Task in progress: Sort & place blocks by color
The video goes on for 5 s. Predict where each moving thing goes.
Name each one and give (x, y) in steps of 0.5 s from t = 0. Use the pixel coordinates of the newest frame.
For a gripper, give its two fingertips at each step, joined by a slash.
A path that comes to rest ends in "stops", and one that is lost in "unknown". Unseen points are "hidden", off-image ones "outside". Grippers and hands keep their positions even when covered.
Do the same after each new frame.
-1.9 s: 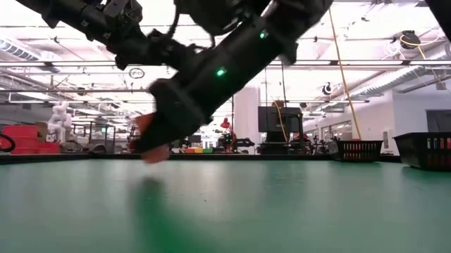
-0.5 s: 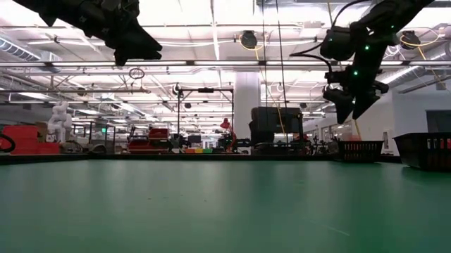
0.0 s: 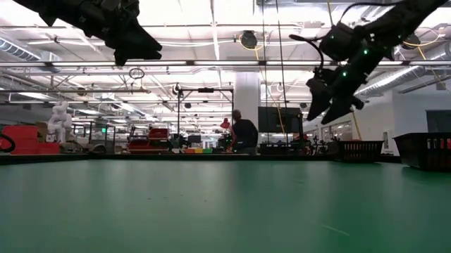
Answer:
robot's left gripper: (161, 56)/(162, 49) (163, 53)/(164, 46) (161, 57)/(162, 50) (165, 41)/(163, 33) (166, 43)/(165, 36) (152, 40)/(150, 32) (129, 41)/(124, 32) (125, 47)/(119, 38) (121, 59)/(114, 50) (121, 64)/(114, 56) (122, 63)/(115, 59)
robot's right gripper: (311, 118)/(324, 121) (334, 142)/(346, 139) (317, 127)/(328, 129) (288, 77)/(288, 91) (302, 57)/(299, 70) (322, 38)/(317, 53) (355, 32)/(345, 50) (360, 40)/(350, 57) (364, 44)/(352, 61) (356, 45)/(345, 61) (357, 61)/(346, 74)

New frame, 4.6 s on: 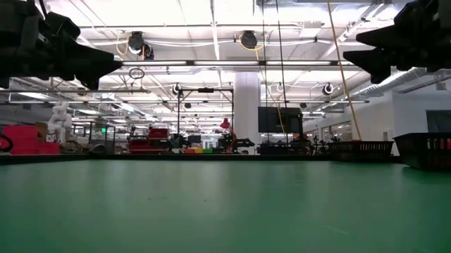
robot's right gripper: (356, 46)/(345, 61) (357, 62)/(346, 75) stops

